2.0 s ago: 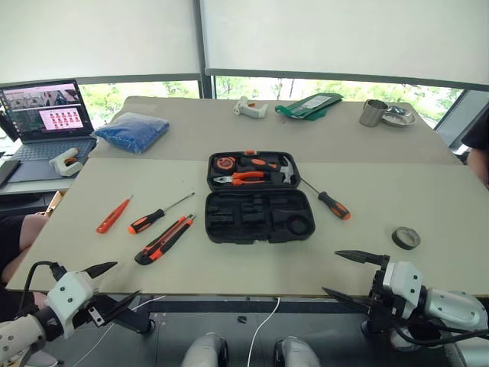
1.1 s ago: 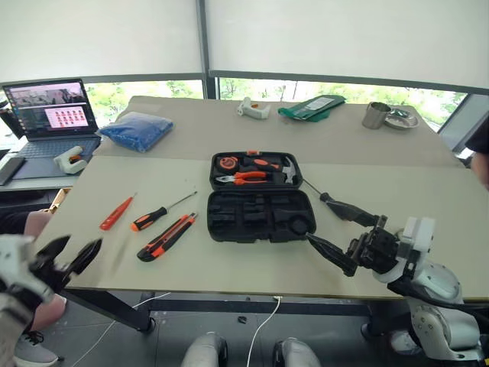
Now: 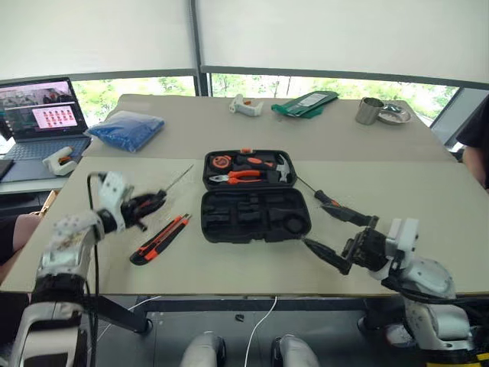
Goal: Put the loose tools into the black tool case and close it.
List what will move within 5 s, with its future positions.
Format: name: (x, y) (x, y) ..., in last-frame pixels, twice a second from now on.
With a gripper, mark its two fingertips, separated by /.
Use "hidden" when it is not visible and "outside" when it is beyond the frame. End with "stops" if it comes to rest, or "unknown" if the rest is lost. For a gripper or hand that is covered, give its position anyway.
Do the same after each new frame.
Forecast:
black and orange screwdriver: (160, 196) (243, 187) (243, 196) (244, 196) (246, 196) (247, 198) (248, 198) (245, 198) (243, 199) (240, 199) (238, 199)
black and orange screwdriver: (322, 198) (319, 196) (324, 197) (324, 197) (324, 197) (325, 198) (325, 198) (323, 197) (321, 197) (318, 195) (330, 177)
left gripper: (163, 193)/(166, 200) (238, 183)/(238, 190) (240, 193)/(240, 200) (243, 192)/(243, 198) (246, 190)/(245, 196) (254, 193)/(252, 199) (242, 194)/(243, 207) (218, 196)/(224, 217) (194, 197)/(204, 227) (195, 195)/(206, 228) (204, 196)/(215, 229)
right gripper: (320, 206)/(302, 239) (352, 187)/(332, 219) (343, 194)/(322, 224) (343, 195)/(321, 224) (342, 198)/(320, 225) (355, 197)/(332, 224) (355, 196)/(332, 220) (351, 196)/(330, 217) (348, 196)/(327, 213) (330, 196)/(313, 208) (341, 185)/(332, 192)

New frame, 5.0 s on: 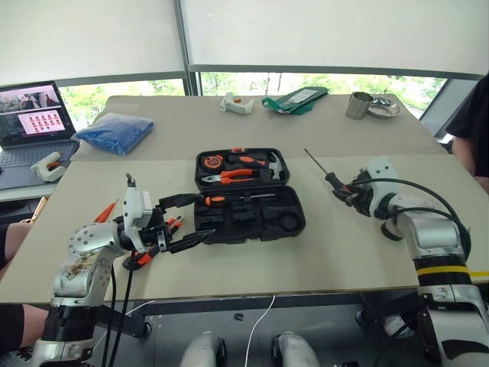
black tool case: (248, 196) (245, 196) (245, 196) (245, 196) (244, 196) (244, 196) (242, 196) (237, 197) (241, 197) (243, 196) (245, 196)
black and orange screwdriver: (238, 199) (235, 199) (235, 199) (234, 199) (234, 199) (234, 199) (232, 199) (228, 200) (231, 199) (234, 199) (236, 199)
black and orange screwdriver: (330, 177) (254, 199) (256, 200) (257, 200) (253, 202) (252, 202) (251, 202) (247, 203) (250, 203) (253, 203) (254, 203)
orange voltage tester pen: (100, 219) (96, 221) (96, 221) (96, 221) (95, 222) (95, 222) (93, 223) (88, 225) (93, 223) (97, 220) (99, 218)
orange and black utility knife: (152, 243) (150, 243) (149, 243) (149, 243) (148, 243) (148, 243) (146, 244) (142, 245) (146, 244) (149, 242) (150, 241)
roll of black tape: (394, 230) hidden hidden hidden hidden hidden (387, 226) (381, 224) (386, 227) (389, 228) (391, 230)
left gripper: (204, 196)/(215, 229) (194, 206)/(209, 238) (195, 207)/(210, 239) (194, 207)/(211, 240) (193, 206)/(210, 238) (189, 204)/(208, 235) (185, 210)/(203, 239) (173, 210)/(194, 236) (123, 232)/(152, 249) (57, 271)/(94, 274) (77, 241)/(103, 243)
right gripper: (341, 185)/(332, 192) (274, 192)/(272, 203) (273, 193)/(272, 203) (270, 193)/(270, 202) (267, 190)/(267, 200) (250, 177)/(249, 182) (248, 194)/(248, 199) (242, 192)/(242, 198) (263, 184)/(258, 203) (298, 220)/(288, 254) (294, 209)/(282, 244)

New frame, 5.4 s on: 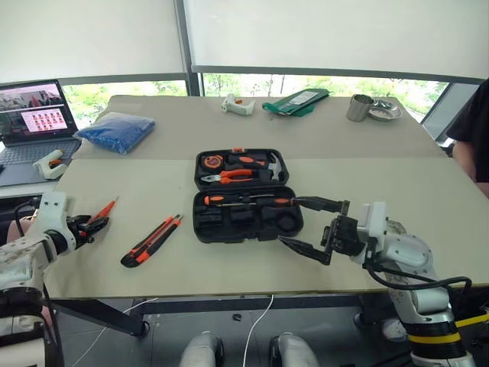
orange voltage tester pen: (100, 216) (145, 214) (202, 211) (225, 209) (224, 210) (222, 212) (224, 211) (223, 212) (221, 212) (219, 213) (229, 211)
left gripper: (93, 216)/(109, 219) (142, 211)/(148, 217) (198, 206)/(200, 214) (220, 203)/(222, 213) (223, 206)/(223, 215) (227, 184)/(227, 190) (228, 198)/(227, 202) (228, 203)/(227, 207) (222, 197)/(223, 202) (121, 218)/(142, 246) (72, 245)/(102, 265)
right gripper: (291, 200)/(277, 237) (306, 202)/(291, 238) (324, 202)/(307, 238) (331, 205)/(315, 239) (331, 202)/(315, 236) (329, 206)/(313, 241) (323, 209)/(310, 243) (322, 211)/(309, 244) (321, 209)/(307, 242) (313, 213)/(303, 248) (292, 223)/(286, 263)

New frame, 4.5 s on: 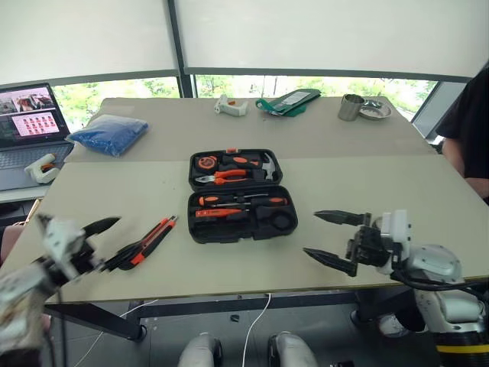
black tool case: (241, 196) (251, 196) (245, 196) (246, 196) (249, 196) (248, 196) (248, 196) (249, 198) stops
black and orange screwdriver: (231, 199) (242, 197) (236, 198) (237, 198) (240, 198) (239, 198) (238, 198) (239, 200) (240, 201) stops
black and orange screwdriver: (251, 203) (260, 203) (255, 203) (255, 203) (258, 203) (257, 203) (257, 203) (259, 204) stops
orange voltage tester pen: (219, 213) (229, 211) (223, 212) (224, 212) (228, 212) (226, 212) (225, 212) (227, 215) (228, 216) stops
orange and black utility knife: (146, 243) (157, 238) (149, 239) (145, 232) (219, 220) (238, 221) (238, 222) (240, 228) (241, 231) stops
roll of black tape: (385, 227) (397, 233) stops
left gripper: (121, 218)/(142, 246) (72, 245)/(102, 265) (140, 227)/(161, 245) (144, 224)/(159, 238) (215, 215)/(219, 229) (235, 216)/(235, 228) (235, 216)/(235, 229) (245, 202)/(244, 210) (248, 210)/(246, 215) (246, 224)/(245, 229) (247, 225)/(246, 230)
right gripper: (313, 213)/(303, 248) (292, 223)/(286, 263) (290, 221)/(283, 260) (293, 221)/(285, 259) (312, 215)/(301, 250) (323, 219)/(310, 254) (323, 219)/(309, 254) (320, 219)/(306, 254) (318, 220)/(305, 254) (319, 222)/(305, 256) (349, 222)/(329, 250)

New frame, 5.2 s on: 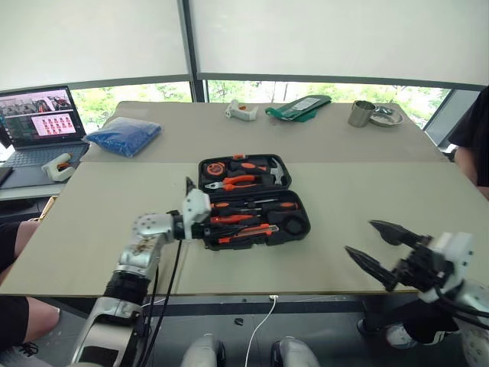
black tool case: (251, 201) (250, 202) (250, 203) (251, 203) (249, 203) (245, 203) (250, 203) (249, 202) (247, 202) (243, 207) (246, 215)
black and orange screwdriver: (242, 203) (241, 204) (240, 205) (241, 206) (239, 206) (235, 205) (240, 204) (239, 204) (236, 204) (232, 210) (234, 218)
black and orange screwdriver: (261, 208) (260, 208) (260, 209) (261, 209) (259, 209) (255, 209) (260, 208) (259, 208) (257, 208) (253, 214) (256, 223)
orange voltage tester pen: (231, 219) (230, 220) (230, 221) (231, 222) (229, 222) (225, 221) (229, 220) (229, 220) (226, 220) (221, 226) (222, 234)
orange and black utility knife: (244, 233) (242, 234) (242, 236) (244, 236) (242, 236) (238, 236) (242, 235) (242, 234) (239, 234) (234, 242) (234, 252)
roll of black tape: (393, 234) (392, 233) (394, 234) (396, 235) (382, 229) (326, 201) (296, 221) (294, 223) (290, 224) (287, 233) (290, 245)
left gripper: (247, 226)/(246, 229) (207, 227)/(213, 262) (218, 220)/(226, 258) (225, 226)/(232, 264) (224, 223)/(232, 261) (220, 220)/(231, 258) (216, 221)/(229, 256) (195, 209)/(210, 234) (184, 197)/(190, 208) (189, 202)/(188, 207) (198, 206)/(196, 211)
right gripper: (369, 221)/(345, 246) (438, 273)/(404, 288) (400, 230)/(377, 254) (396, 232)/(377, 250) (376, 224)/(369, 234) (323, 200)/(317, 208) (293, 219)/(289, 228) (299, 201)/(293, 214) (295, 183)/(294, 193) (290, 192)/(292, 197) (294, 201)/(294, 206)

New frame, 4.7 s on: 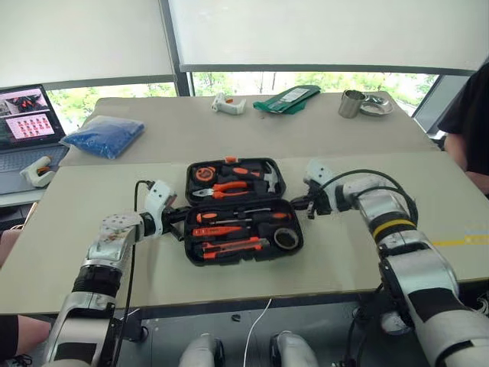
black tool case: (242, 211) (248, 218) (254, 225) (258, 231) (261, 230) (259, 215) (256, 213) (257, 234) (258, 229) (258, 219) (258, 216)
black and orange screwdriver: (231, 214) (237, 221) (243, 227) (248, 232) (250, 231) (249, 222) (246, 213) hidden hidden hidden hidden
black and orange screwdriver: (252, 219) (258, 227) (265, 234) (270, 241) (272, 240) (270, 230) (268, 220) hidden hidden hidden hidden
orange voltage tester pen: (219, 230) (224, 237) (229, 244) (233, 249) (236, 248) (234, 237) (231, 226) hidden hidden hidden hidden
orange and black utility knife: (231, 247) (236, 255) (241, 263) (244, 270) (247, 268) (245, 256) (241, 245) hidden hidden hidden hidden
roll of black tape: (286, 239) (293, 249) (299, 259) (305, 267) (307, 265) (303, 254) (298, 243) hidden hidden hidden hidden
left gripper: (192, 207)/(190, 213) (202, 205)/(200, 210) (211, 202)/(210, 207) (219, 200)/(218, 205) (219, 199)/(218, 204) (210, 189)/(210, 194) (192, 197)/(198, 208) (185, 212)/(191, 222) (203, 204)/(202, 207) (204, 201)/(203, 204) (240, 206)/(239, 209)
right gripper: (290, 201)/(290, 206) (296, 201)/(296, 206) (302, 202)/(302, 206) (305, 202)/(305, 206) (303, 200)/(303, 205) (305, 190)/(305, 195) (314, 195)/(310, 207) (322, 238)/(317, 251) (300, 255)/(300, 258) (301, 229)/(301, 232) (304, 212)/(304, 214)

